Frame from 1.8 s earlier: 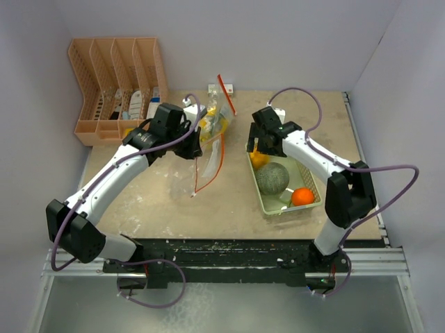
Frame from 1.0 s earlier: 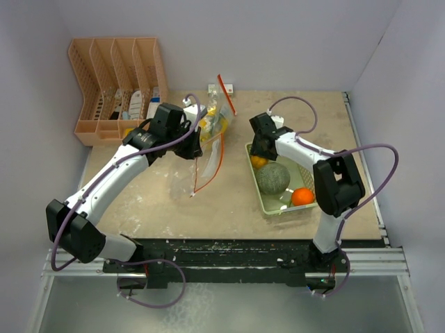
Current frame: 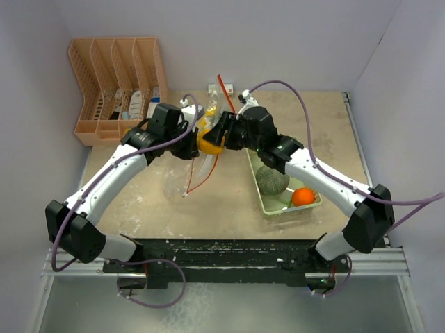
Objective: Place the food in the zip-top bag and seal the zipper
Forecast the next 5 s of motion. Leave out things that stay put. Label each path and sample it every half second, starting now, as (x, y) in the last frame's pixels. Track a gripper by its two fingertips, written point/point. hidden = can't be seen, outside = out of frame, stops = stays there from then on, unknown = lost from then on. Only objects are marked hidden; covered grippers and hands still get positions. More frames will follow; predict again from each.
clear zip-top bag with orange zipper: (191, 169) (197, 165) (202, 163) (205, 163) stops
yellow bell pepper: (210, 142) (218, 149) (218, 150) (206, 162) (198, 172) stops
green netted melon with stem: (273, 178) (273, 178) (273, 178) (273, 178) (273, 178) (272, 178) (272, 177) (272, 179) (272, 178) (274, 172) (276, 166)
robot's left gripper: (199, 155)/(199, 155) (201, 148)/(201, 148) (205, 145)/(205, 145) (207, 145)/(207, 145) (206, 150)/(206, 150) stops
robot's right gripper: (205, 138)/(217, 139) (213, 144)/(226, 147) (213, 144)/(226, 147) (215, 136)/(238, 141) (250, 156)/(275, 164) (261, 181)/(287, 187) (260, 154)/(283, 162) (275, 169)/(297, 176) (271, 192)/(292, 198) (261, 171)/(282, 175) (262, 175)/(279, 178)

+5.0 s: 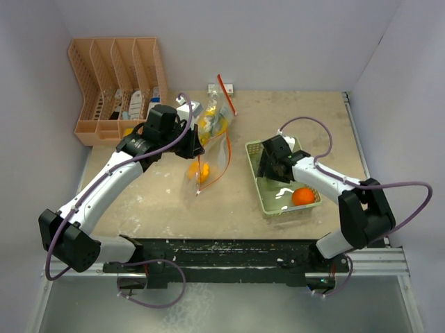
clear zip-top bag with orange zipper: (207, 164) (207, 164) (207, 164) (206, 164) (206, 165) (208, 165) (213, 168) (215, 169) (215, 170) (215, 172) (213, 174)
green netted melon with stem: (276, 166) (278, 162) (281, 154) (259, 118) (224, 139) (219, 154) (214, 168) (212, 173) (213, 175) stops
robot's right gripper: (262, 175)/(279, 178) (265, 182)/(270, 183) (271, 167)/(271, 167) (246, 127)/(246, 127) (214, 148)/(214, 148) (218, 173)/(218, 173) (205, 160)/(213, 159) (222, 154)/(243, 152) (273, 192)/(300, 198) (288, 196)/(313, 203) (285, 192)/(309, 198)

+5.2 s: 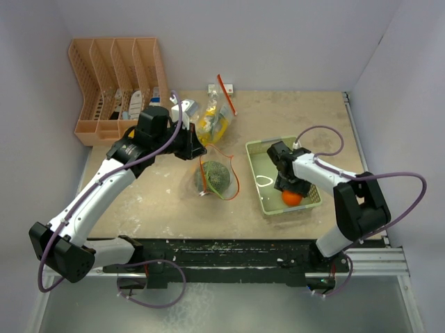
yellow bell pepper: hidden hidden (202, 170) (201, 171) (202, 173) (203, 174) (203, 176) (204, 177) (204, 179) stops
orange fruit: (292, 196) (287, 167) (229, 166) (225, 169) (225, 169) (225, 170) (225, 171) stops
robot's left gripper: (206, 151)/(206, 151) (206, 151)/(206, 151) (209, 149)/(209, 149) (211, 145)/(211, 145) (211, 146)/(211, 146) (214, 147)/(214, 147) (214, 146)/(214, 146) (215, 143)/(215, 143) stops
robot's right gripper: (287, 191)/(304, 195) (279, 160)/(297, 166) (219, 158)/(235, 158) (213, 157)/(230, 158) (209, 145)/(235, 148) (235, 154)/(259, 157) (238, 178)/(259, 181) (248, 172)/(264, 176) (234, 160)/(252, 163) (237, 155)/(248, 156) (243, 168)/(246, 168)

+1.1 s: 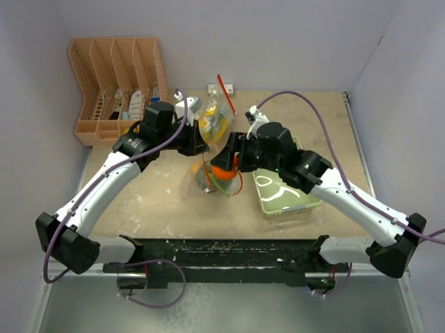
yellow bell pepper: (201, 170) (202, 171) (202, 173) (203, 174) (203, 176) (204, 177) (204, 179) (205, 180) (206, 182) stops
robot's left gripper: (209, 148)/(209, 148) (211, 145)/(211, 145) (211, 146)/(211, 146) (214, 147)/(214, 147) (214, 146)/(214, 146) (215, 142)/(215, 142) (216, 142)/(216, 142) (216, 142)/(216, 142) (216, 142)/(216, 142) (211, 143)/(211, 143) (204, 140)/(204, 140)
robot's right gripper: (214, 161)/(230, 160) (212, 153)/(229, 155) (210, 146)/(236, 148) (238, 161)/(261, 165) (238, 178)/(258, 181) (249, 170)/(265, 175) (235, 158)/(252, 161) (236, 156)/(247, 157) (244, 168)/(244, 168) (240, 135)/(240, 135) (245, 142)/(245, 142)

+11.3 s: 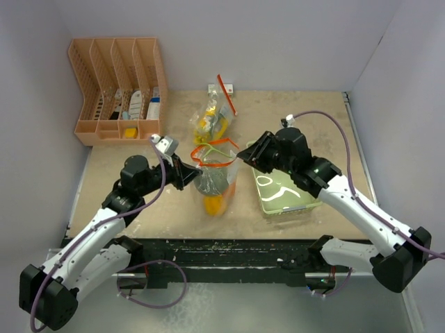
clear zip-top bag with orange zipper: (215, 176) (215, 177) (216, 175) (222, 172) (237, 177) (243, 179) (242, 178) (241, 177) (239, 177) stops
yellow bell pepper: (214, 204) (214, 204) (217, 201) (227, 197) (252, 194) (259, 193) (252, 194) (245, 195) (239, 196) (232, 197) (225, 198)
green netted melon with stem: (212, 179) (213, 178) (215, 176) (220, 175) (233, 184) (239, 186) (239, 185) (238, 183) (238, 182) stops
orange fruit: (226, 187) (226, 187) (228, 185) (235, 181) (251, 176) hidden hidden hidden hidden hidden hidden
light green plastic basket: (283, 178) (283, 178) (283, 178) (285, 177) (292, 173) (296, 172) stops
robot's left gripper: (201, 170)/(201, 170) (202, 172)/(202, 172) (201, 175)/(201, 175) (183, 163)/(183, 163) (191, 162)/(195, 166) (203, 177)/(212, 191) (211, 172)/(220, 180) (218, 175)/(225, 180) (225, 172)/(225, 172) (226, 159)/(226, 159) (222, 168)/(225, 171)
robot's right gripper: (239, 155)/(244, 159) (232, 133)/(248, 134) (225, 152)/(238, 152) (251, 142)/(251, 142) (262, 164)/(262, 164) (256, 161)/(256, 161) (257, 160)/(257, 160) (259, 159)/(259, 159) (262, 159)/(262, 159) (253, 157)/(253, 157) (254, 161)/(254, 161)

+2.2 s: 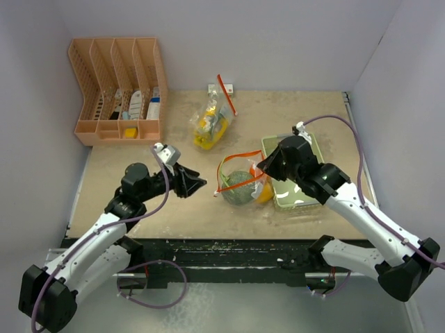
clear zip-top bag with orange zipper: (244, 179) (243, 178) (241, 178) (240, 177) (239, 177) (237, 176) (236, 175) (232, 175) (231, 175) (230, 174) (223, 167)
yellow bell pepper: (263, 192) (256, 193) (249, 194) (242, 195) (236, 197) (229, 198) (224, 199) (223, 200) (223, 201) (219, 202) (199, 189)
green netted melon with stem: (239, 187) (239, 186) (238, 184) (238, 183) (238, 181) (237, 179) (237, 178) (234, 179) (233, 180) (233, 182) (225, 176)
robot's left gripper: (200, 173)/(206, 181) (206, 178)/(215, 190) (213, 171)/(223, 178) (224, 182)/(226, 183) (227, 140)/(227, 140) (224, 177)/(224, 177) (218, 161)/(225, 178) (206, 181)/(215, 197) (206, 177)/(217, 191) (216, 181)/(217, 182) (220, 156)/(221, 157)
robot's right gripper: (259, 165)/(259, 165) (256, 161)/(256, 161) (258, 159)/(258, 159) (260, 159)/(260, 159) (261, 153)/(261, 153) (252, 161)/(253, 161) (254, 162)/(254, 162) (248, 160)/(248, 160) (246, 160)/(246, 160) (246, 160)/(246, 160) (259, 156)/(259, 156)

